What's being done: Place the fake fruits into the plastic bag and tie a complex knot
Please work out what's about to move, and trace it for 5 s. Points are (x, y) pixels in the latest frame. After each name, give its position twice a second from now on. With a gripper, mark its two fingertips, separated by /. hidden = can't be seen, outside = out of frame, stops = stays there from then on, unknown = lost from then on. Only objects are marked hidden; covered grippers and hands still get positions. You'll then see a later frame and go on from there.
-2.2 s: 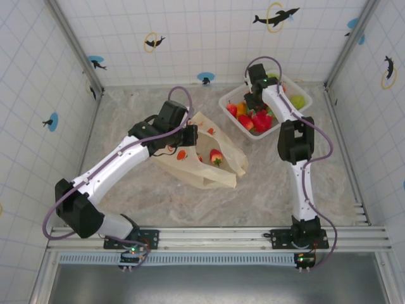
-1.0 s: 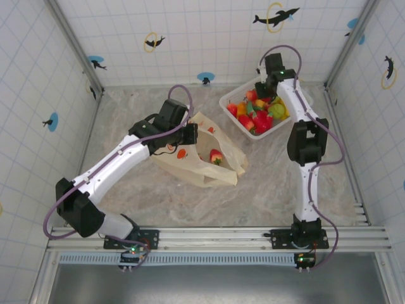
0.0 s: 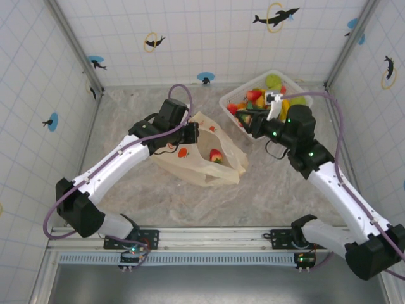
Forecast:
red and yellow strawberry: (246, 118) (223, 139) (208, 151) (205, 153) (205, 154) (207, 153) stops
small red strawberry: (216, 157) hidden hidden hidden hidden hidden hidden hidden hidden (204, 168) (204, 168)
robot's left gripper: (198, 134)/(198, 134) (198, 134)/(198, 134) (198, 135)/(198, 135) (198, 138)/(198, 138) (198, 138)/(198, 138) (196, 136)/(197, 136) (196, 136)/(197, 136) (196, 136)/(197, 136) (195, 135)/(195, 135) (193, 138)/(193, 138) (192, 141)/(192, 141)
robot's right gripper: (237, 112)/(245, 111) (207, 143)/(214, 140) (204, 147)/(213, 145) (202, 152)/(212, 150) (199, 151)/(212, 148) (203, 146)/(216, 142) (212, 135)/(225, 131) (248, 116)/(268, 114) (264, 103)/(283, 104) (246, 103)/(262, 103) (240, 118)/(253, 116)

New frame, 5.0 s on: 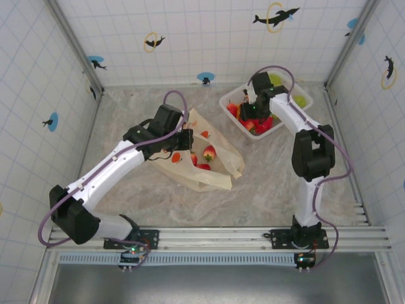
large red strawberry: (247, 123) (250, 126) (253, 129) (253, 129) (255, 128) (258, 121) (249, 127) (231, 142) (209, 158) (212, 151) (205, 147)
orange fake fruit: (242, 116) (242, 116) (243, 117) (244, 120) (246, 122) (248, 124) stops
red pear-shaped fruit: (232, 110) (232, 110) (232, 110) (232, 110) (233, 112) (236, 116) stops
robot's right gripper: (240, 117)/(253, 115) (241, 122)/(254, 120) (246, 128)/(257, 125) (247, 134)/(259, 132) (247, 135)/(256, 133) (253, 112)/(262, 111) (255, 114)/(264, 114) (226, 148)/(232, 144) (204, 164)/(212, 159) (209, 154)/(218, 150) (201, 149)/(210, 145)

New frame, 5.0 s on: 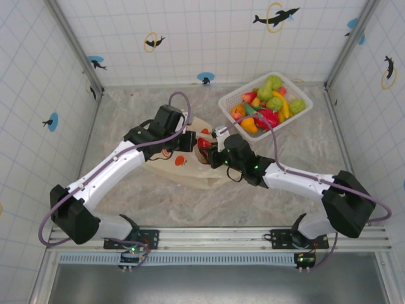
large red strawberry: (205, 147) (201, 149) (200, 151) (201, 150) (203, 150) (204, 149) (209, 153) stops
robot's left gripper: (196, 142)/(196, 142) (193, 145)/(193, 145) (191, 144)/(191, 144) (189, 146)/(189, 146) (191, 146)/(191, 146) (193, 142)/(193, 142) (195, 135)/(195, 135) stops
robot's right gripper: (201, 149)/(210, 145) (197, 151)/(205, 148) (192, 153)/(204, 149) (197, 149)/(209, 144) (196, 157)/(205, 151) (232, 132)/(244, 128) (256, 136)/(269, 136) (262, 134)/(277, 137) (256, 112)/(278, 107) (257, 124)/(276, 114) (257, 125)/(275, 115)

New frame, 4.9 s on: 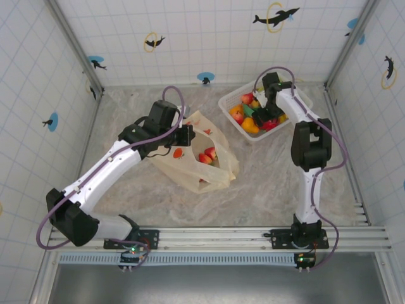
red dragon fruit with green leaves: (263, 118) (263, 118) (262, 118) (262, 116) (266, 107) (269, 106) (260, 111) (225, 145) (210, 163) (210, 167) (209, 171)
red pear-shaped fruit: (238, 118) (238, 118) (239, 118) (240, 119) (242, 121) (245, 122) stops
robot's left gripper: (194, 135)/(194, 135) (194, 136)/(194, 136) (194, 137)/(194, 137) (193, 137)/(194, 137) (193, 136)/(193, 136) (194, 135)/(195, 135) (192, 136)/(192, 136) (191, 136)/(191, 136) (189, 142)/(190, 142) stops
robot's right gripper: (258, 124)/(276, 115) (256, 124)/(273, 115) (255, 125)/(272, 115) (256, 123)/(272, 115) (261, 106)/(280, 101) (264, 105)/(283, 105) (254, 118)/(270, 116) (218, 162)/(228, 153) (209, 164)/(221, 156) (209, 175)/(223, 165) (206, 182)/(221, 172)

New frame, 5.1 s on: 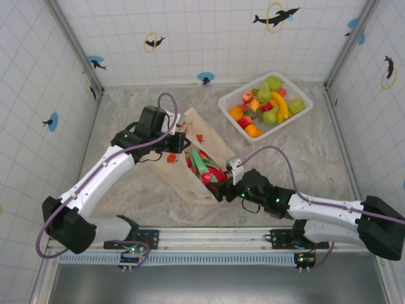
translucent plastic bag with red print: (192, 158) (188, 160) (185, 159) (180, 157) (176, 156) (178, 156) (179, 156) stops
red dragon fruit with green leaves: (209, 172) (207, 162) (202, 158) (195, 159) (189, 161) (193, 159) (195, 159) (195, 160) stops
large red strawberry: hidden hidden (205, 148) (201, 148) (197, 146) (197, 144) (196, 146) (196, 146) (197, 145) (199, 143) (200, 142)
robot's left gripper: (189, 143)/(190, 143) (191, 144)/(191, 144) (192, 143)/(192, 143) (186, 143)/(186, 143) (175, 141)/(175, 141) (173, 142)/(173, 142) (174, 142)/(174, 142) (174, 142)/(174, 142) (174, 142)/(175, 141) (158, 133)/(172, 132) (165, 177)/(175, 175)
robot's right gripper: (207, 184)/(222, 174) (206, 175)/(223, 168) (198, 163)/(216, 160) (184, 162)/(201, 161) (182, 158)/(201, 154) (191, 157)/(209, 152) (214, 158)/(230, 150) (206, 168)/(217, 161) (209, 157)/(209, 157) (206, 149)/(206, 149) (209, 145)/(209, 145)

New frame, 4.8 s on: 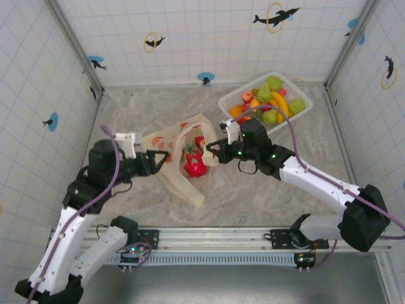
translucent plastic bag with red print: (182, 156) (181, 156) (181, 156) (181, 156) (184, 147) (196, 140) (211, 137) (218, 137) (222, 138) (226, 139) (227, 139)
red dragon fruit with green leaves: (195, 163) (196, 163) (197, 163) (197, 163) (194, 160) (200, 158) (212, 159) (219, 160) (224, 161) (229, 163) (230, 163)
large red strawberry: (200, 143) (201, 142) (201, 142) (201, 142) (200, 142) (210, 148) hidden hidden hidden hidden hidden
red and yellow strawberry: (180, 154) hidden hidden hidden (203, 151) hidden hidden hidden hidden hidden hidden
robot's left gripper: (155, 154)/(167, 153) (179, 190)/(190, 188) (187, 202)/(202, 199) (199, 201)/(207, 199) (200, 182)/(200, 182) (172, 124)/(172, 124) (169, 100)/(169, 100) (183, 94)/(183, 94) (191, 89)/(191, 89) (194, 92)/(194, 92) (194, 93)/(194, 93)
robot's right gripper: (207, 147)/(207, 147) (210, 144)/(210, 144) (210, 144)/(210, 144) (210, 144)/(210, 144) (214, 140)/(215, 140) (224, 113)/(225, 113) (242, 94)/(242, 94) (262, 102)/(271, 102) (272, 104)/(290, 93) (205, 111)/(211, 95) (192, 109)/(195, 96)

